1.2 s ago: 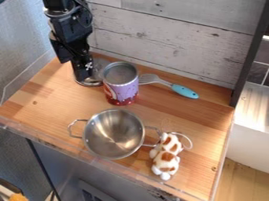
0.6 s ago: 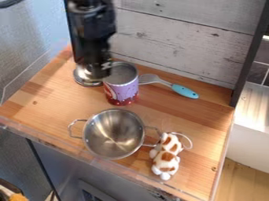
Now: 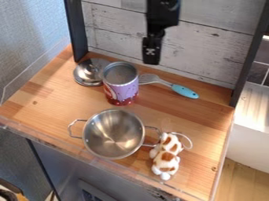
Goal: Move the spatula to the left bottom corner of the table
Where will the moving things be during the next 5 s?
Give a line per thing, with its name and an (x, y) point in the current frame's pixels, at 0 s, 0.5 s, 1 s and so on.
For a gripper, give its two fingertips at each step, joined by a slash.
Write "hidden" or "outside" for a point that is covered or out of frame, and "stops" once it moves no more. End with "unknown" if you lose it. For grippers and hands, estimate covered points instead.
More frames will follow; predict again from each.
grey spatula with blue handle: (168, 85) (168, 85) (168, 85) (168, 85) (167, 85) (166, 82) (162, 69) (143, 53) (95, 49) (58, 64) (48, 87)
black robot gripper: (151, 64)/(153, 54) (178, 81)/(182, 71) (181, 94)/(187, 82) (180, 101)/(188, 87) (180, 101)/(187, 91) (181, 99)/(186, 92) (177, 86)/(181, 79) (156, 70)/(162, 63) (109, 67)/(115, 59) (74, 82)/(81, 72) (64, 103)/(72, 93)

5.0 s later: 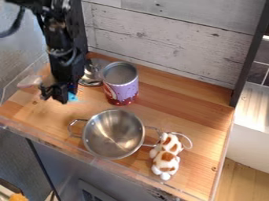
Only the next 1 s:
grey spatula with blue handle: (48, 87) (50, 95) (53, 98)
black robot gripper: (64, 103)/(72, 93) (66, 111)/(75, 100) (65, 115)/(78, 101)

